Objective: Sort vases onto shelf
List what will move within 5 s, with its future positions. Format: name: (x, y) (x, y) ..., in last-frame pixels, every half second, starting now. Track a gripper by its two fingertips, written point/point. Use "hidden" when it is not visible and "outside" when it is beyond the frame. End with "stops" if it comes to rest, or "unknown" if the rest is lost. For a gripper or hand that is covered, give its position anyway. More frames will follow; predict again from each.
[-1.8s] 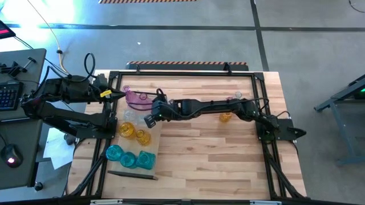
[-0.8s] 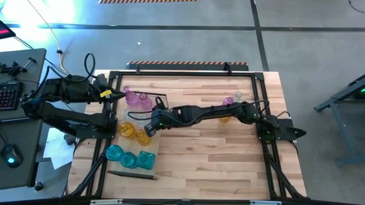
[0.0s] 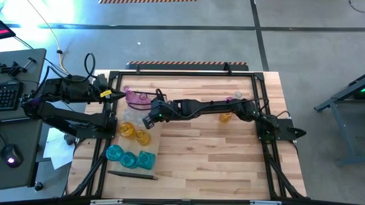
robot's left gripper: (126, 95)/(127, 95) (126, 95)/(127, 95) (126, 95)/(127, 95) (127, 95)/(127, 96) (127, 95)/(127, 96) (127, 95)/(127, 96) (127, 95)/(127, 96) (127, 95)/(127, 96) (127, 95)/(127, 96) (117, 93)/(117, 93) (109, 97)/(109, 97)
robot's right gripper: (149, 114)/(149, 114) (152, 111)/(152, 111) (152, 119)/(152, 119) (149, 115)/(149, 115) (147, 112)/(147, 112) (150, 116)/(150, 116) (148, 116)/(148, 116) (147, 114)/(147, 114) (147, 113)/(147, 113) (147, 110)/(147, 110) (150, 103)/(150, 103)

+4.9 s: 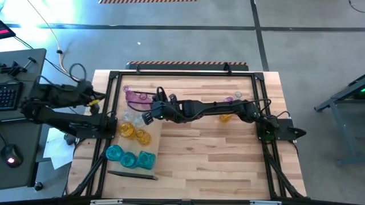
robot's left gripper: (107, 95)/(107, 95) (114, 98)/(114, 99) (118, 102)/(118, 102) (120, 96)/(120, 96) (123, 92)/(123, 92) (127, 93)/(127, 93) (126, 92)/(127, 92) (117, 82)/(117, 82) stops
robot's right gripper: (150, 104)/(150, 104) (152, 99)/(152, 99) (151, 99)/(151, 99) (151, 102)/(151, 102) (151, 103)/(151, 103) (151, 103)/(151, 103) (151, 103)/(151, 103) (165, 102)/(165, 102) (168, 124)/(168, 124) (172, 148)/(172, 148) (165, 146)/(165, 146)

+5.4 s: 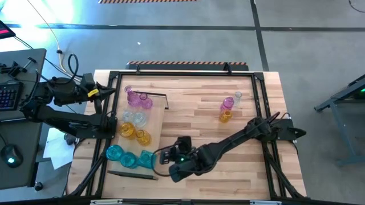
robot's left gripper: (117, 90)/(117, 90) (117, 90)/(117, 90) (117, 89)/(117, 89) (117, 89)/(117, 89) (105, 85)/(105, 85) (110, 81)/(110, 82) (119, 77)/(121, 80) (123, 75)/(125, 78) stops
robot's right gripper: (168, 148)/(168, 148) (157, 153)/(157, 153) (153, 155)/(153, 155) (169, 147)/(169, 147) (184, 115)/(184, 115) (195, 94)/(199, 90) (218, 88)/(224, 82) (227, 102)/(234, 97) (226, 100)/(233, 95) (223, 103)/(230, 98) (222, 104)/(229, 100)

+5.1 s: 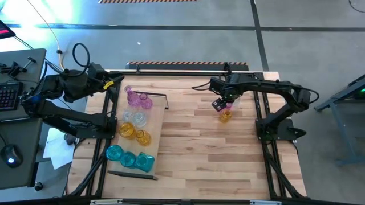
pink ribbed vase: (227, 104) (227, 104) (225, 105) (214, 104) (189, 100) (171, 99) (165, 101) (163, 105) stops
robot's left gripper: (123, 74)/(125, 77) (123, 74)/(125, 77) (123, 74)/(125, 77) (123, 74)/(125, 77) (123, 74)/(125, 77) (124, 76)/(126, 78) (132, 84)/(134, 87) (151, 98)/(152, 101) (155, 105)/(156, 109) stops
robot's right gripper: (222, 105)/(229, 100) (223, 105)/(228, 100) (225, 103)/(226, 102) (216, 102)/(216, 102) (197, 95)/(197, 95) (180, 96)/(180, 96) (174, 97)/(174, 97) (171, 99)/(171, 99) (169, 102)/(169, 102) stops

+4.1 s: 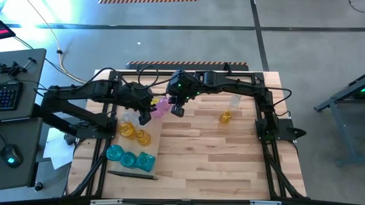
robot's right gripper: (169, 102)/(169, 102) (169, 102)/(169, 102) (168, 101)/(168, 101) (168, 102)/(168, 102) (164, 104)/(164, 104) (164, 103)/(164, 103) (163, 102)/(163, 102) (158, 103)/(158, 102) (155, 104)/(155, 104) (153, 103)/(153, 103) (153, 102)/(153, 102)

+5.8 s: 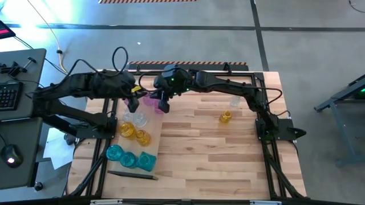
robot's left gripper: (145, 90)/(147, 93) (126, 89)/(129, 91) (113, 91)/(115, 93) (110, 92)/(112, 95) (112, 92)/(112, 93) (116, 92)/(116, 92) (119, 93)/(119, 93) (121, 92)/(121, 92) (119, 89)/(119, 89) (124, 90)/(124, 90) (127, 91)/(127, 91)
robot's right gripper: (150, 98)/(150, 98) (162, 99)/(162, 99) (164, 100)/(164, 100) (168, 101)/(168, 101) (174, 104)/(174, 104) (175, 104)/(175, 104) (174, 107)/(174, 107) (174, 108)/(174, 108) stops

